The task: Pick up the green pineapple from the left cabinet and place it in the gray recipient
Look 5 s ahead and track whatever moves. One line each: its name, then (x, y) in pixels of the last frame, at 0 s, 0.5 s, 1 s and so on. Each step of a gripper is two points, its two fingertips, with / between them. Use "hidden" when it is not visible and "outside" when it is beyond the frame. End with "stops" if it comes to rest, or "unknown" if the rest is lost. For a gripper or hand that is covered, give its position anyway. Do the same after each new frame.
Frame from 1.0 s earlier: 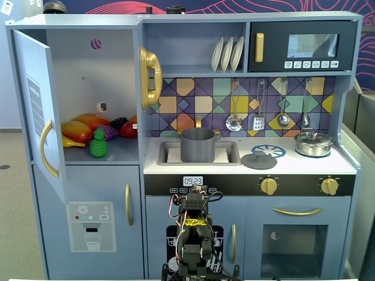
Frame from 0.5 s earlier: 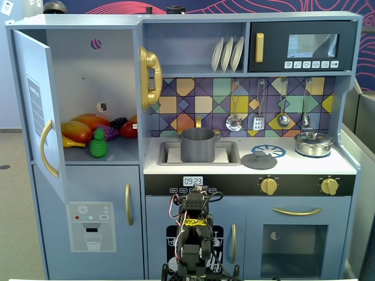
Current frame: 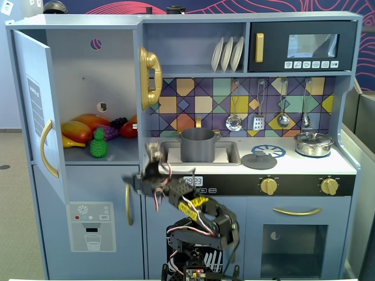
green toy pineapple: (99, 143) (99, 143) (99, 143) (99, 143) (96, 142) (93, 137) (133, 120) (185, 104) hidden hidden hidden
black robot gripper: (123, 178)/(134, 176) (112, 169)/(127, 165) (102, 160)/(119, 155) (91, 152)/(111, 145) (84, 148)/(104, 142) (83, 143)/(100, 137) (122, 125)/(140, 118) (177, 104)/(195, 105) (188, 118)/(206, 119) (188, 122)/(209, 123) (186, 142)/(204, 143)

